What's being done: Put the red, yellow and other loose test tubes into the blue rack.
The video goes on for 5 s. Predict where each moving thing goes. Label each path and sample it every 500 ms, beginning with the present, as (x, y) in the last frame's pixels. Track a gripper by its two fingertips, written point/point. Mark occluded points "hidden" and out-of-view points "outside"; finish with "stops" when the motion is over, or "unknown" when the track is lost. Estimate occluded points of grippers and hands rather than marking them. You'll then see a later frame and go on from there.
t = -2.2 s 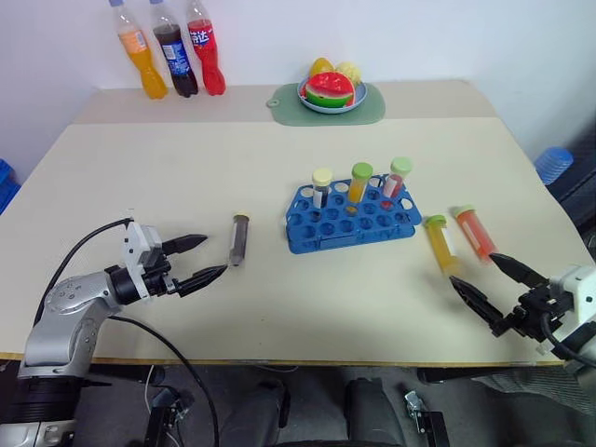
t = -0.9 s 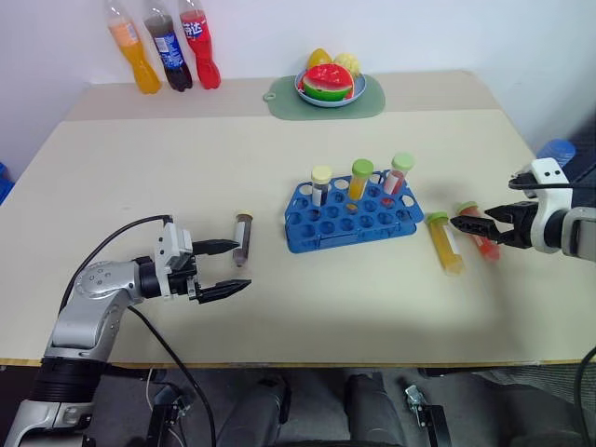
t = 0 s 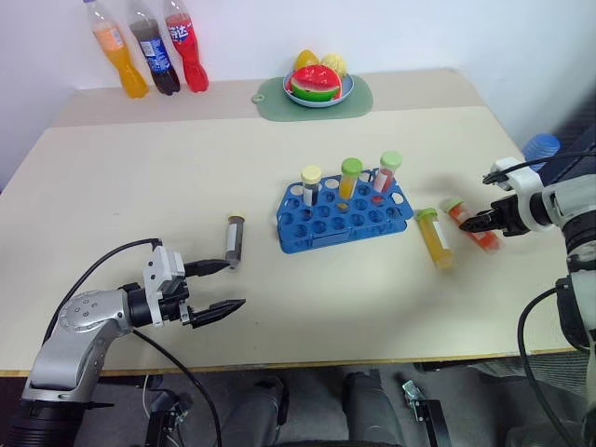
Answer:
red test tube with green cap: (471, 225) (458, 195) (418, 177) (396, 186) (392, 197) (393, 203) (396, 203) (395, 203) (405, 205) (398, 204) (388, 202)
yellow test tube with green cap: (435, 238) (433, 237) (430, 236) (429, 236) (428, 237) (429, 238) (433, 239) (432, 238) (448, 250) (397, 238) (354, 217)
left gripper: (231, 264)/(247, 300) (239, 252)/(254, 288) (255, 242)/(268, 278) (263, 241)/(276, 276) (265, 244)/(278, 282) (270, 246)/(282, 284) (277, 247)/(288, 285) (280, 254)/(289, 291) (281, 256)/(291, 293) (281, 250)/(292, 286) (278, 246)/(290, 282)
right gripper: (459, 227)/(468, 219) (444, 197)/(459, 187) (405, 178)/(425, 170) (377, 185)/(405, 175) (362, 196)/(400, 179) (378, 206)/(410, 188) (416, 221)/(426, 213) (413, 229)/(420, 222) (429, 245)/(437, 235) (381, 237)/(395, 223) (339, 216)/(357, 203)

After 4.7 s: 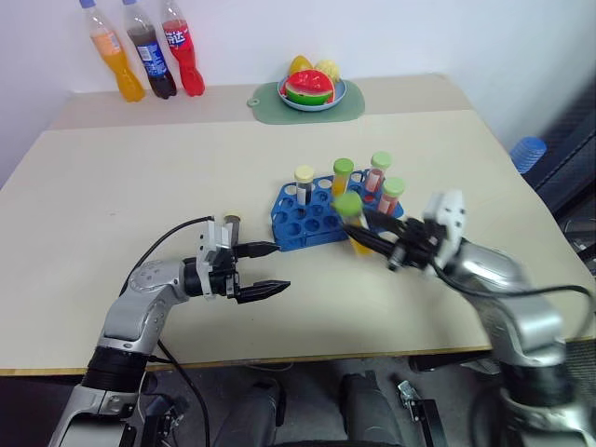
yellow test tube with green cap: (356, 224) (352, 213) (349, 201) (347, 194) (350, 206) (352, 210) (352, 211) (358, 211) stops
dark test tube with cream cap: (230, 240) (229, 240) (228, 240) (228, 240) (229, 240) (230, 239) (230, 239) (235, 237) (240, 233) (268, 210) (295, 187)
left gripper: (280, 247)/(292, 282) (277, 246)/(289, 281) (274, 245)/(287, 281) (272, 245)/(285, 280) (254, 213)/(276, 240) (244, 205)/(259, 219) (241, 211)/(245, 218) (244, 218)/(249, 228) (246, 221)/(244, 233) (271, 201)/(276, 213) (295, 181)/(308, 193)
right gripper: (341, 224)/(358, 210) (339, 210)/(357, 199) (336, 195)/(356, 188) (335, 186)/(356, 182) (329, 205)/(359, 184) (355, 237)/(386, 205) (387, 264)/(413, 224) (391, 272)/(417, 232) (392, 283)/(418, 241) (394, 280)/(422, 240) (395, 276)/(427, 239)

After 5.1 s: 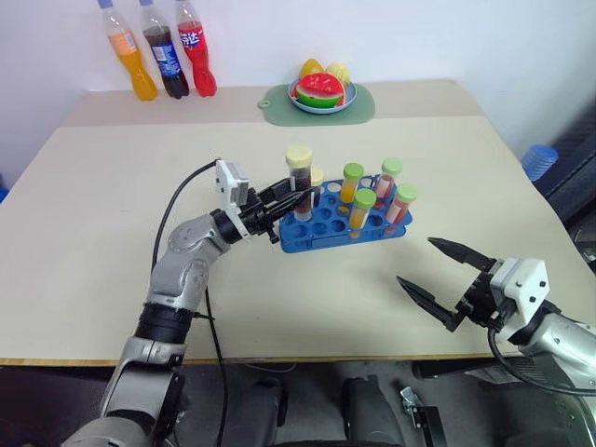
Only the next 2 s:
dark test tube with cream cap: (301, 183) (319, 199) (329, 206) (319, 214) (313, 215)
left gripper: (300, 177)/(315, 189) (320, 194)/(330, 206) (328, 202)/(334, 216) (319, 190)/(337, 219) (253, 220)/(271, 246)
right gripper: (396, 276)/(427, 238) (398, 282)/(432, 246) (395, 280)/(430, 245) (389, 276)/(425, 239) (409, 264)/(451, 242)

